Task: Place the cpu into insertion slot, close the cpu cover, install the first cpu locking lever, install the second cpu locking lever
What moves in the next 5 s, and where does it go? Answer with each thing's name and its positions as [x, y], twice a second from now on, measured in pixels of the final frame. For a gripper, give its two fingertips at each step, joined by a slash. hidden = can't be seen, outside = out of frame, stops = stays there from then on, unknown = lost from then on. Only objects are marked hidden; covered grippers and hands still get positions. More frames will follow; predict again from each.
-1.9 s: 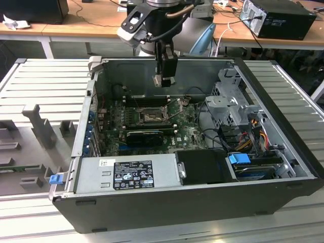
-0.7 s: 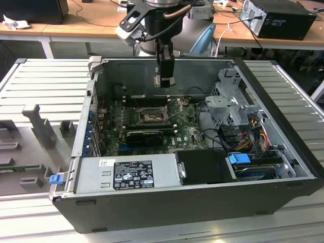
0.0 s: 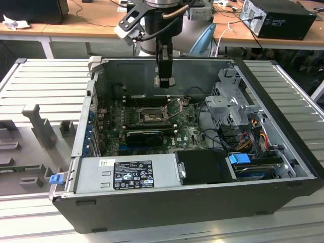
silver CPU chip: [165, 82] [165, 82] [164, 84] [164, 86] [164, 87] [163, 88] [163, 89] [162, 90] [161, 92] [161, 94] [160, 95]
gripper: [164, 93]/[163, 82] [163, 94]/[163, 83] [163, 97]/[163, 86] [163, 98]/[162, 87] [163, 100]/[162, 88] [163, 101]/[162, 89] [162, 101]/[162, 90] [162, 102]/[161, 91] [161, 104]/[160, 93] [160, 106]/[159, 95] [160, 107]/[159, 96]

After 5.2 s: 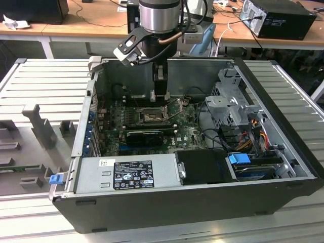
silver CPU chip: [160, 96] [159, 97] [159, 99] [158, 101] [158, 104] [158, 106] [157, 108] stops
gripper: [159, 108]/[159, 97] [159, 109]/[158, 98] [158, 110]/[158, 99] [158, 113]/[157, 102] [157, 117]/[156, 106] [157, 119]/[156, 108] [157, 120]/[156, 109] stops

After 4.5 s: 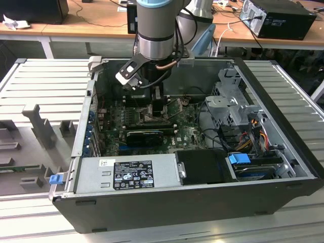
gripper: [156, 122]/[154, 111] [155, 121]/[154, 110] [155, 121]/[154, 110] [154, 122]/[153, 112] [153, 123]/[152, 113] [152, 124]/[151, 113] [152, 125]/[151, 115] stops

